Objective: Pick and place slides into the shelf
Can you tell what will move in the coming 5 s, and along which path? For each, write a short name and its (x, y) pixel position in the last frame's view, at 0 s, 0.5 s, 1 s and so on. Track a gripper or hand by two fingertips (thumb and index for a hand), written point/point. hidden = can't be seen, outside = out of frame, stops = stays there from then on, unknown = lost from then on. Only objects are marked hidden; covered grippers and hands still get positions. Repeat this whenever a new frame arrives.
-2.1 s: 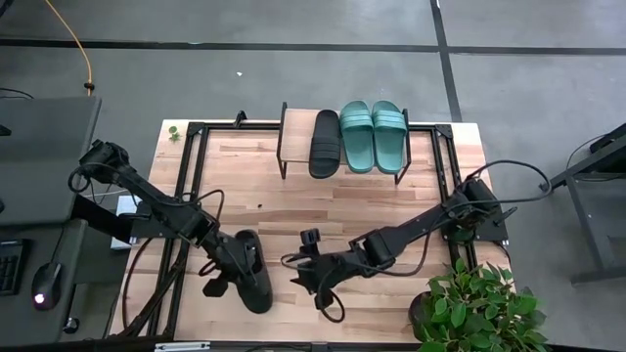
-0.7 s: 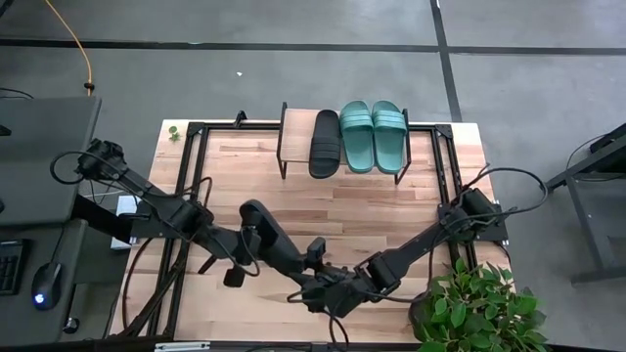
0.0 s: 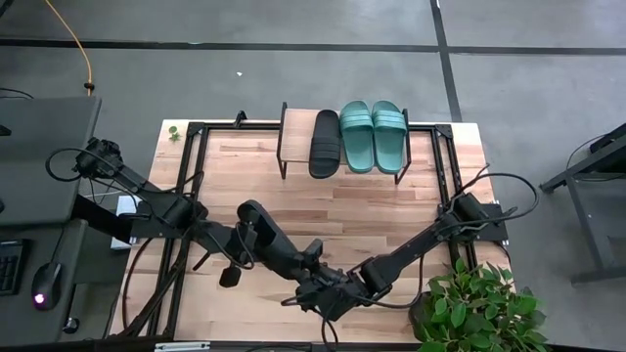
black slide sandal: (269, 240) (271, 243) (273, 247) (270, 253) (272, 244) (274, 235) (278, 214) (284, 187) (290, 160) (294, 142) (298, 132)
robot's left gripper: (270, 260)/(269, 261) (273, 264)/(272, 266) (276, 269)/(275, 271) (275, 270)/(275, 271) (276, 258)/(276, 259) (274, 251)/(271, 262) (271, 228)/(268, 245) (257, 207)/(256, 224) (253, 200)/(253, 216) stops
robot's right gripper: (285, 267)/(284, 254) (288, 257)/(288, 245) (286, 258)/(287, 246) (281, 259)/(281, 256) (284, 251)/(284, 251) (287, 245)/(287, 245) (290, 229)/(290, 229) (292, 198)/(292, 198) (300, 162)/(300, 162) (307, 141)/(307, 141) (308, 133)/(308, 133)

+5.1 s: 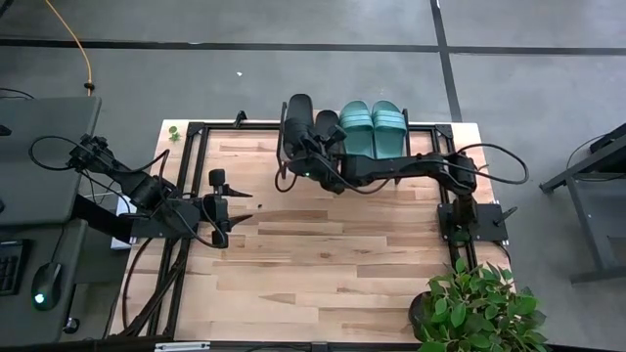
black slide sandal: (298, 130) (291, 131) (290, 132) (292, 135) (295, 138) stops
robot's right gripper: (308, 133)/(308, 133) (300, 134)/(300, 134) (298, 133)/(298, 133) (303, 137)/(303, 137) (307, 139)/(307, 139) (304, 145)/(304, 145) (307, 147)/(307, 147) (303, 151)/(308, 146) (301, 151)/(310, 142) stops

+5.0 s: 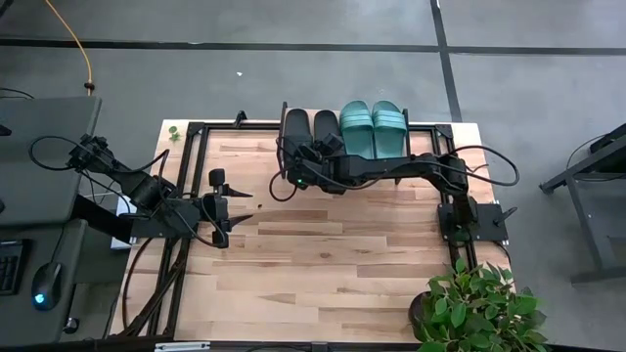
robot's left gripper: (253, 197)/(253, 214) (253, 197)/(253, 214) (253, 197)/(253, 214) (253, 201)/(253, 218) (248, 205)/(246, 223) (249, 206)/(246, 224) (236, 200)/(233, 218) (225, 194)/(222, 211) (230, 198)/(227, 215) (235, 198)/(232, 215) (237, 190)/(236, 207)
robot's right gripper: (305, 154)/(313, 145) (303, 154)/(310, 145) (303, 163)/(310, 153) (295, 177)/(299, 165) (297, 187)/(301, 175) (305, 206)/(309, 194) (306, 241)/(303, 226) (328, 248)/(324, 232) (380, 215)/(374, 199) (391, 203)/(386, 187) (388, 199)/(384, 184)

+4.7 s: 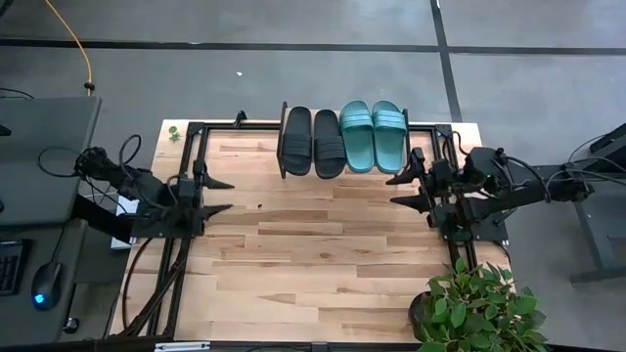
robot's left gripper: (235, 189)/(235, 206) (238, 198)/(234, 215) (238, 197)/(235, 214) (234, 197)/(230, 214) (234, 202)/(230, 218) (237, 205)/(233, 221) (241, 206)/(236, 222) (243, 209)/(239, 224) stops
robot's right gripper: (389, 199)/(385, 184) (389, 200)/(384, 185) (408, 203)/(402, 187) (435, 207)/(428, 192) (434, 220)/(426, 205) (430, 223)/(422, 209) (425, 226)/(416, 212) (421, 226)/(413, 212) (403, 237)/(396, 224) (395, 227)/(392, 214) (394, 224)/(391, 211)

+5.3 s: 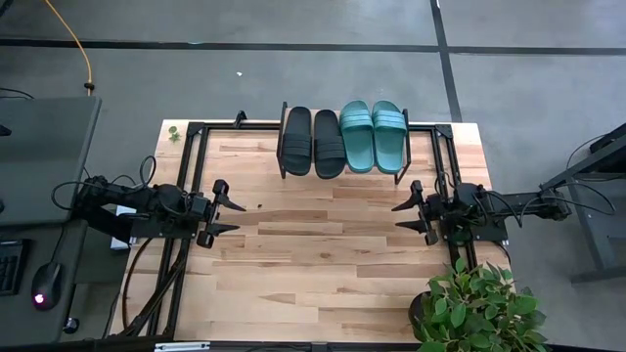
human hand: outside outside outside outside outside outside outside outside (1, 290)/(15, 275) (16, 288)/(35, 268) (19, 288)/(40, 268)

